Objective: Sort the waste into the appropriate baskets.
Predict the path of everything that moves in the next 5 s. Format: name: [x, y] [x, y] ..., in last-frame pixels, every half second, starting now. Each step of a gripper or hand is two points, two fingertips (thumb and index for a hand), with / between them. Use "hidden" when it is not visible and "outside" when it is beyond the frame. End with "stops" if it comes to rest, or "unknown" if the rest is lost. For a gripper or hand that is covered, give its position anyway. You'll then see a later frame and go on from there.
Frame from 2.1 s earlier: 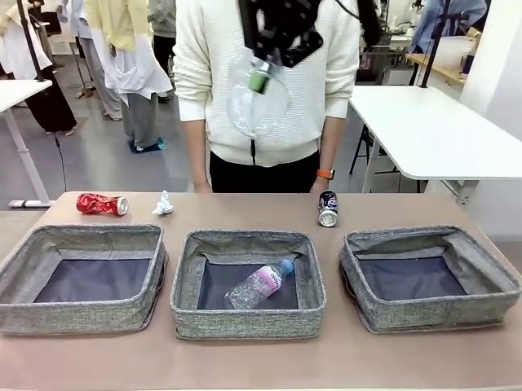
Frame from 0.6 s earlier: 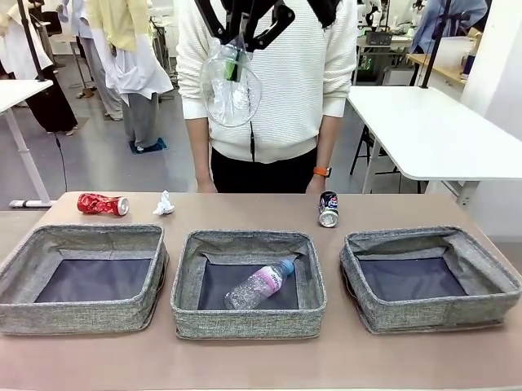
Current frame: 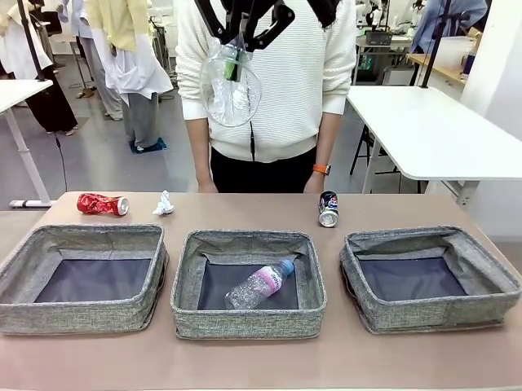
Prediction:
clear plastic cup: [231, 84] [232, 84] [231, 84] [231, 84] [237, 108] [252, 169] [268, 229] [269, 259] [266, 280] [265, 289] [265, 289]
plastic bottle with pink label: [259, 285] [259, 285] [259, 285] [259, 285] [259, 285] [259, 285] [259, 285] [253, 278] [246, 269] stops
hand on the left: [217, 203]/[210, 214] [217, 203]/[210, 214] [215, 203]/[208, 214] [214, 203]/[207, 214] [214, 203]/[206, 214] [213, 202]/[206, 214] [213, 202]/[206, 213] [212, 202]/[205, 213] [212, 202]/[205, 213] [204, 203]/[198, 214] [193, 203]/[187, 215]
hand on the right: [303, 199]/[309, 211] [297, 195]/[302, 207] [261, 170]/[257, 184] [243, 167]/[240, 189] [241, 176]/[241, 203] [242, 177]/[242, 203] [244, 178]/[243, 203] [244, 178]/[243, 203] [243, 178]/[243, 203] [262, 184]/[264, 205] [294, 196]/[299, 209]
robot's right gripper: [233, 79]/[232, 79] [233, 79]/[232, 79] [233, 79]/[232, 79] [233, 79]/[232, 79] [233, 79]/[232, 79] [244, 149]/[243, 149] [271, 237]/[270, 237] [285, 230]/[254, 230] [289, 228]/[250, 226] [283, 228]/[242, 220] [296, 188]/[275, 151]

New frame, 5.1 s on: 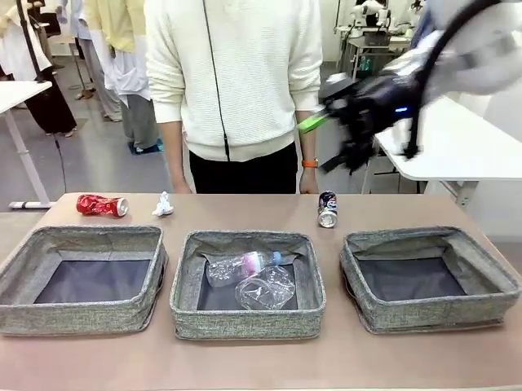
hand on the left: [191, 204]/[184, 215] [190, 203]/[184, 214] [195, 203]/[189, 215] [204, 199]/[199, 209] [217, 192]/[212, 199] [216, 160]/[202, 171] [203, 166]/[180, 180] [198, 169]/[171, 184] stops
hand on the right: [300, 198]/[306, 210] [290, 198]/[295, 210] [294, 199]/[299, 211] [299, 199]/[304, 211] [306, 200]/[311, 212] [308, 202]/[313, 214] [309, 203]/[314, 215] stops
robot's left gripper: outside outside outside outside outside outside outside outside [24, 94]/[15, 141] [167, 143]/[130, 156] [170, 159]/[132, 166]
robot's right gripper: [320, 173]/[302, 132] [448, 161]/[451, 110] [478, 180]/[489, 130] [472, 179]/[481, 129] stops

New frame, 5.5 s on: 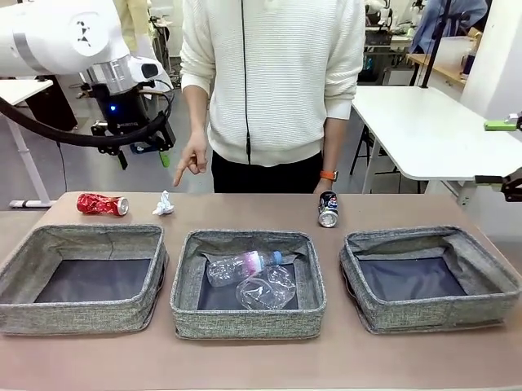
crumpled white paper: [164, 204] [164, 204] [164, 204] [164, 204] [164, 204] [163, 205] [160, 205] [161, 205] [147, 186] [130, 171] [119, 184]
hand on the left: [202, 170]/[175, 186] [202, 169]/[174, 185] [201, 169]/[174, 184] [202, 170]/[175, 185] [203, 171]/[176, 185] [203, 171]/[176, 186] [202, 171]/[175, 186] [202, 171]/[176, 186] [202, 174]/[192, 186] [200, 182]/[202, 190] [190, 199]/[183, 211]
hand on the right: [313, 202]/[318, 214] [312, 201]/[316, 213] [311, 200]/[316, 213] [311, 200]/[316, 213] [311, 200]/[316, 213] [310, 200]/[315, 213] [309, 200]/[314, 213] [307, 200]/[312, 213] [299, 200]/[303, 212] [289, 199]/[294, 211] [286, 197]/[291, 209]
robot's left gripper: [170, 159]/[132, 166] [172, 166]/[136, 168] [178, 200]/[146, 201] [177, 199]/[147, 202] [181, 203]/[152, 206] [174, 207]/[155, 209] [163, 212]/[163, 212] [166, 209]/[163, 210] [162, 204]/[159, 205] [141, 167]/[137, 168] [127, 192]/[123, 192]

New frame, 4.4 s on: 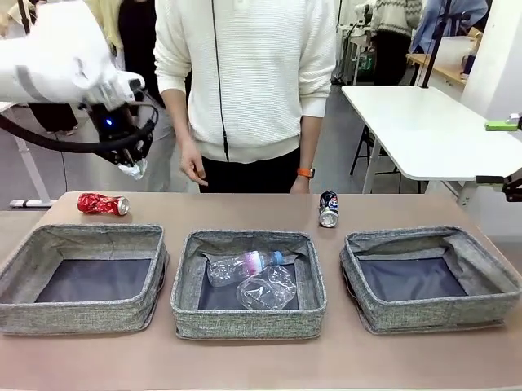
crumpled white paper: [133, 168] [117, 186] [130, 175] [207, 109] [259, 58] [267, 49] stops
hand on the left: [203, 178]/[207, 185] [189, 199]/[183, 211] [192, 200]/[185, 212] [195, 201]/[189, 212] [214, 199]/[207, 211] [224, 199]/[216, 211] [225, 199]/[217, 211] [220, 197]/[211, 210] [201, 189]/[182, 202] [182, 180]/[154, 195] [177, 178]/[147, 192]
hand on the right: [290, 200]/[295, 212] [285, 196]/[290, 209] [287, 198]/[292, 210] [293, 197]/[298, 210] [307, 199]/[312, 211] [315, 200]/[320, 212] stops
robot's left gripper: [140, 173]/[137, 173] [127, 192]/[123, 192] [134, 181]/[130, 182] [208, 122]/[203, 122] [273, 67]/[268, 68] [273, 61]/[267, 62] stops

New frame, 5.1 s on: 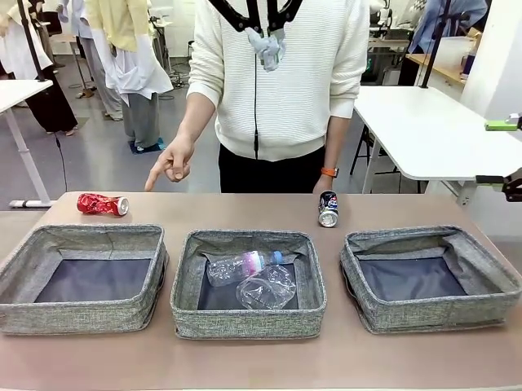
crumpled white paper: [267, 49] [188, 76] [68, 222] [67, 267] [77, 258] [88, 281] [92, 299] stops
hand on the left: [177, 178]/[147, 191] [176, 178]/[146, 191] [176, 179]/[146, 194] [177, 182]/[148, 198] [175, 183]/[146, 198] [173, 182]/[144, 198] [187, 182]/[173, 194] [200, 190]/[201, 199] [188, 200]/[182, 212] stops
hand on the right: [312, 199]/[317, 211] [312, 199]/[317, 211] [312, 199]/[317, 211] [312, 199]/[317, 211] [312, 199]/[317, 212] [307, 200]/[312, 212] [296, 199]/[300, 211] [284, 199]/[289, 211] stops
robot's left gripper: [274, 61]/[268, 62] [204, 86]/[199, 87] [80, 222]/[75, 223] [76, 275]/[71, 276] [94, 255]/[71, 264] [110, 247]/[76, 262] [147, 226]/[103, 252] [227, 94]/[200, 140] [130, 137]/[125, 185] [110, 154]/[103, 201] [116, 153]/[109, 200]

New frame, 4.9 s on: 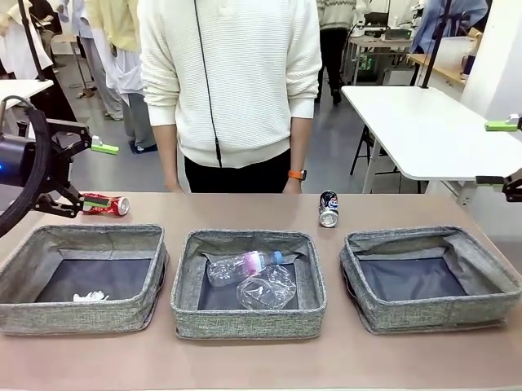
hand on the left: [184, 200]/[180, 212] [193, 188]/[194, 197] [179, 174]/[170, 183] [148, 165]/[120, 177] [145, 169]/[117, 180] [146, 169]/[117, 180] [146, 169]/[118, 180] [147, 170]/[119, 180] stops
hand on the right: [282, 200]/[287, 213] [290, 201]/[295, 214] [297, 202]/[301, 215] [299, 203]/[304, 215] stops
robot's left gripper: [117, 153]/[110, 200] [116, 153]/[109, 200] [116, 153]/[109, 200] [116, 153]/[109, 200] [116, 153]/[109, 200] [103, 142]/[84, 176] [126, 182]/[91, 187] [121, 199]/[84, 201] [110, 214]/[87, 205] stops

